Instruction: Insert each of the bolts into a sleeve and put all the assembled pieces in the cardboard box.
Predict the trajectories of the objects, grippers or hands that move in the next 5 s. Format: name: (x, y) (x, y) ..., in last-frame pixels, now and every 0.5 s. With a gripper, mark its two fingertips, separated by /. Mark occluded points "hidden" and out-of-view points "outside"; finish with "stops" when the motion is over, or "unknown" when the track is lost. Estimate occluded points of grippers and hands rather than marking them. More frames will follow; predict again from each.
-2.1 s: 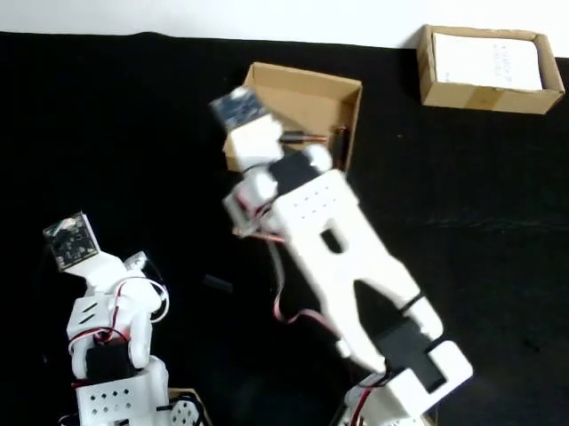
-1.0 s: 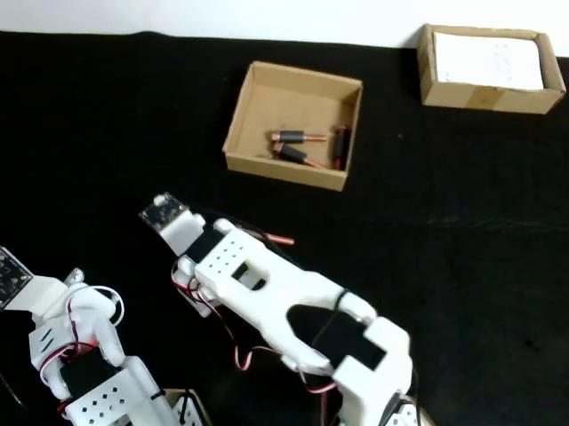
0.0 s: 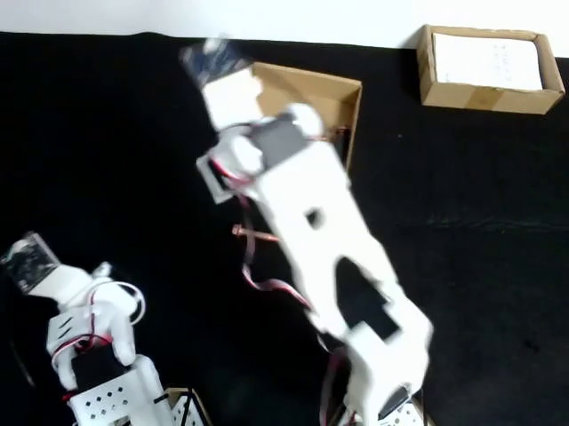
black sleeve: hidden hidden (405, 245) (414, 248) (423, 250) (429, 252) (438, 248) (388, 255) (350, 243) (319, 225) (294, 211)
copper bolt: (262, 235) (262, 235) (262, 235) (262, 235) (262, 235) (257, 235) (249, 193) (208, 206) (224, 192) (258, 168) (285, 150)
left gripper: (80, 266)/(91, 261) (136, 258)/(164, 248) (201, 211)/(232, 206) (218, 216)/(243, 211) (235, 221)/(253, 216) (241, 221)/(255, 216) (238, 170)/(253, 166) (201, 161)/(216, 162) (218, 157)/(232, 161) (250, 152)/(264, 157) (277, 148)/(290, 155)
right gripper: (250, 162)/(235, 172) (365, 180)/(347, 186) (413, 250)/(396, 248) (423, 253)/(405, 250) (432, 256)/(413, 252) (437, 258)/(419, 254) (447, 257)/(427, 252) (397, 259)/(378, 260) (359, 245)/(341, 249) (328, 227)/(311, 233) (303, 212)/(287, 219)

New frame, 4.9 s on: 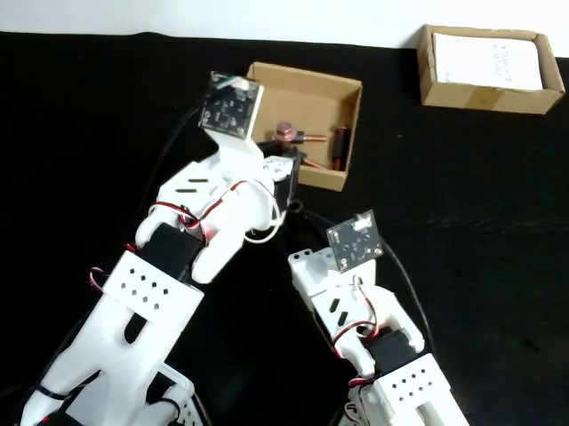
black sleeve: (294, 211) hidden hidden hidden hidden (354, 178) (348, 106) hidden hidden (296, 114) (294, 121)
copper bolt: (284, 149) (287, 156) (290, 162) (297, 168) (326, 170) (355, 171) (349, 101) hidden hidden (301, 117) (300, 123)
left gripper: (276, 147)/(289, 154) (279, 153)/(292, 159) (281, 158)/(295, 165) (274, 164)/(292, 170) (233, 173)/(265, 179) (192, 181)/(238, 187) (133, 228)/(162, 217) (101, 252)/(122, 242) (84, 261)/(100, 250) (84, 261)/(100, 250) (102, 247)/(116, 239)
right gripper: (303, 212)/(287, 219) (303, 212)/(287, 219) (303, 212)/(287, 219) (309, 209)/(292, 216) (336, 193)/(318, 198) (364, 177)/(344, 180) (357, 106)/(338, 111) (322, 127)/(309, 134) (309, 138)/(299, 151) (324, 124)/(305, 134) (336, 170)/(321, 177)

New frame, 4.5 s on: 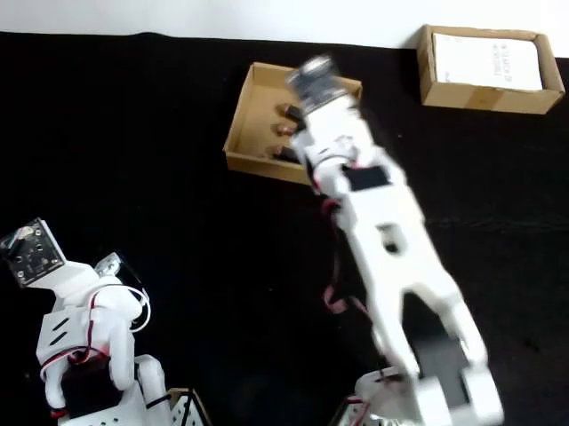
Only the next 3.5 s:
black sleeve: (296, 114) (294, 121) (292, 127) stops
copper bolt: (301, 117) (300, 123) (298, 129) stops
copper bolt with black sleeve: (300, 134) (300, 138) (300, 143) stops
left gripper: (84, 261)/(100, 250) (102, 247)/(116, 239) (121, 234)/(133, 228) (132, 239)/(144, 236) (135, 272)/(147, 271) (137, 279)/(148, 277) stops
right gripper: (324, 124)/(305, 134) (336, 170)/(321, 177) (349, 216)/(337, 219) (372, 256)/(362, 256) (409, 282)/(398, 280) (416, 283)/(405, 280) stops

